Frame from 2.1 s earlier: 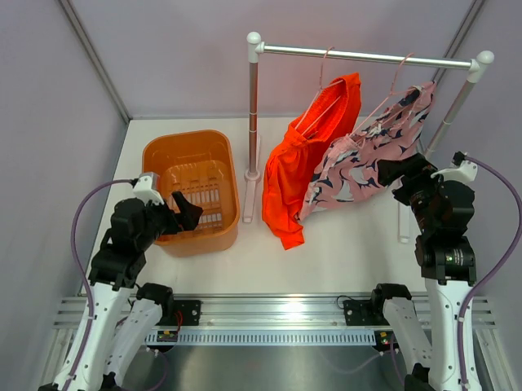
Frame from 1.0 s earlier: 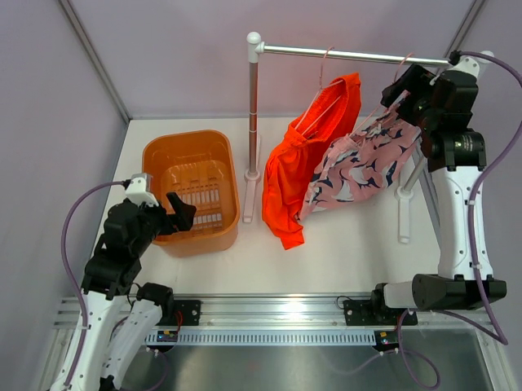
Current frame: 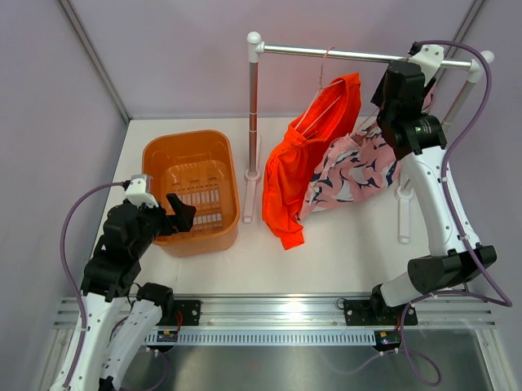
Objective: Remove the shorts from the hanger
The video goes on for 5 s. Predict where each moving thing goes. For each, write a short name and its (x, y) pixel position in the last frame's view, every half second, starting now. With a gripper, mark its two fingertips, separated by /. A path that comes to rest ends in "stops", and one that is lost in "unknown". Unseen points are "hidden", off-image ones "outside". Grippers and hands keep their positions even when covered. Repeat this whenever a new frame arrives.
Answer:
pink shark-print shorts: (367, 156) (366, 160) (366, 161) (365, 160) (361, 217) (363, 243) (364, 248) (364, 247) (363, 244) (368, 247) (372, 251)
pink wire hanger: (391, 108) (391, 110) (394, 114) (397, 118) (384, 166) (384, 183) (383, 188) (383, 189) (382, 189) (382, 193) (385, 196)
robot's left gripper: (166, 210)/(194, 207) (166, 210)/(194, 207) (166, 209)/(194, 207) (169, 208)/(197, 206) (195, 177)/(224, 183) (294, 163)/(326, 179) (340, 170)/(371, 185) (348, 170)/(374, 180) (353, 165)/(353, 165) (340, 142)/(340, 142) (344, 148)/(344, 148)
robot's right gripper: (388, 90)/(407, 97) (397, 89)/(397, 89) (395, 85)/(396, 85) (403, 95)/(403, 95) (387, 146)/(388, 146) (388, 167)/(389, 167) (383, 171)/(384, 171) (382, 171)/(382, 171) (382, 171)/(383, 171) (381, 174)/(382, 174) (387, 176)/(388, 176)

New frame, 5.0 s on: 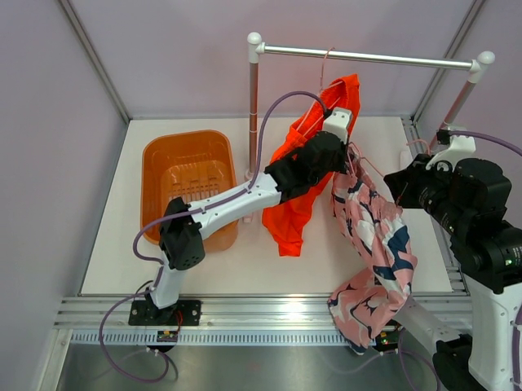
pink shark-print shorts: (372, 251) (370, 264) (335, 268) (245, 212) (190, 138) (192, 118) (179, 125) (169, 161) (178, 186) (189, 198) (190, 200)
pink wire hanger: (385, 196) (382, 189) (384, 164) (395, 143) (395, 143) (392, 146) (389, 150) (384, 153) (382, 156) (383, 159) (386, 161)
robot's left gripper: (344, 149)/(344, 149) (354, 185)/(354, 185) (346, 242)/(346, 243) (206, 98)/(206, 99) outside outside (131, 74)/(132, 74) (89, 118)/(89, 118) (186, 116)/(186, 116) (187, 167)/(205, 153) (187, 134)/(206, 119)
robot's right gripper: (387, 176)/(388, 176) (389, 166)/(390, 166) (387, 129)/(387, 129) (407, 107)/(408, 107) (400, 109)/(401, 109) (399, 110)/(400, 110) (395, 116)/(395, 116) (386, 119)/(387, 119) (385, 122)/(386, 122) (387, 126)/(388, 126) (383, 129)/(384, 129)

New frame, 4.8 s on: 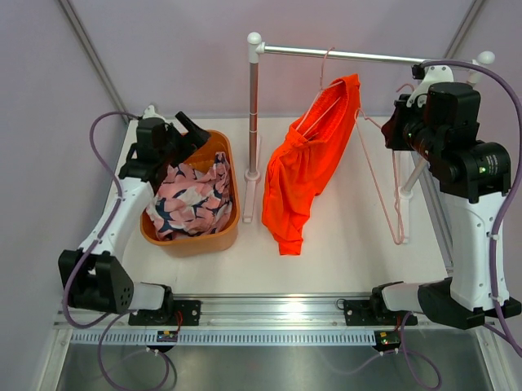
pink wire hanger: (385, 161) (388, 161) (408, 139) (403, 122) (393, 123) (396, 126) (394, 118) (393, 115) (392, 114) (398, 118) (395, 114)
robot's left gripper: (189, 150)/(209, 134) (187, 127)/(207, 120) (188, 143)/(209, 141) (189, 152)/(212, 149) (190, 155)/(213, 153) (191, 157)/(213, 155) (191, 157)/(213, 155) (192, 160)/(215, 159) stops
robot's right gripper: (385, 128)/(386, 128) (385, 131)/(386, 131) (415, 104)/(416, 104) (405, 88)/(406, 88) (394, 94)/(395, 94) (393, 100)/(402, 102) (403, 101)/(426, 106) (350, 105)/(375, 107) (299, 95)/(329, 97) (310, 76)/(340, 82) (318, 84)/(341, 88)

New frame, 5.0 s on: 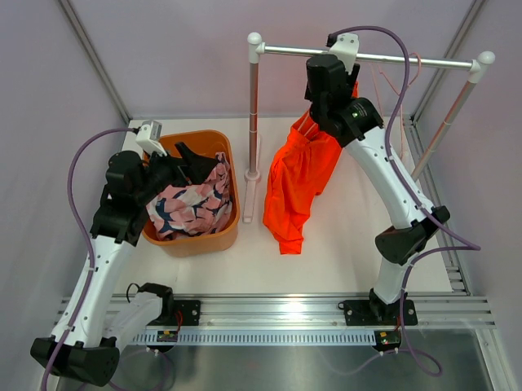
orange shorts: (306, 161) (307, 169) (317, 164) (327, 184) (326, 222) (327, 226) (324, 226) (328, 229) (329, 240) (316, 254) (270, 226)
pink wire hanger: (323, 103) (325, 102) (336, 100) (335, 123) (319, 168) (324, 176) (322, 181) (328, 185) (331, 177) (334, 155) (337, 146)
robot's left gripper: (193, 161)/(216, 160) (193, 163)/(216, 161) (194, 163)/(216, 162) (205, 156)/(227, 157) (263, 157)/(288, 164) (292, 167)/(296, 167) (280, 147)/(281, 147) (284, 154)/(285, 154) (302, 179)/(302, 179) (310, 213)/(310, 213) (276, 168)/(276, 169)
robot's right gripper: (320, 84)/(341, 88) (325, 89)/(326, 89) (339, 83)/(339, 83) (332, 107)/(332, 107) (311, 154)/(311, 154) (318, 162)/(319, 161) (314, 168)/(315, 168) (325, 168)/(326, 168) (328, 160)/(329, 160) (334, 128)/(335, 128) (330, 111)/(331, 111)

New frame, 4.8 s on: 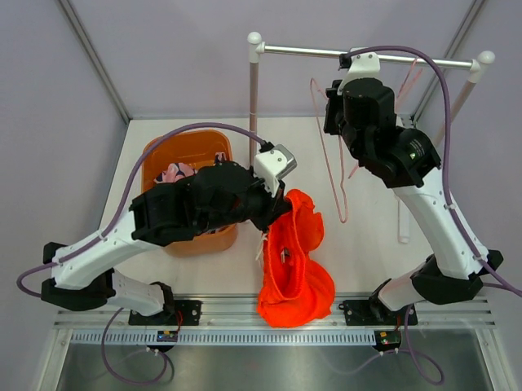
orange shorts: (294, 262) (220, 155) (203, 163) (200, 184) (201, 193) stops
pink wire hanger: (389, 112) (391, 114) (391, 114) (391, 113) (392, 113) (390, 113) (391, 114) (395, 116) (395, 114) (397, 112) (400, 110)
pink wire hanger: (334, 138) (343, 161) (346, 170) (340, 174) (348, 186) (363, 201) (360, 194) (348, 171) (349, 122) (343, 118) (341, 121)
robot's left gripper: (290, 204)/(290, 205) (178, 45)/(179, 45) (153, 46)/(154, 46) (184, 171)/(197, 163) (198, 157)/(213, 145) (200, 159)/(215, 148) (200, 160)/(216, 149) (201, 157)/(217, 149) (201, 159)/(218, 151) stops
robot's right gripper: (330, 107)/(330, 107) (336, 126)/(336, 126) (339, 139)/(339, 139) (332, 140)/(333, 140) (340, 156)/(340, 156) (359, 167)/(360, 167) (353, 168)/(353, 168) (337, 137)/(337, 137) (343, 89)/(343, 88) (331, 83)/(332, 83) (330, 93)/(333, 93)

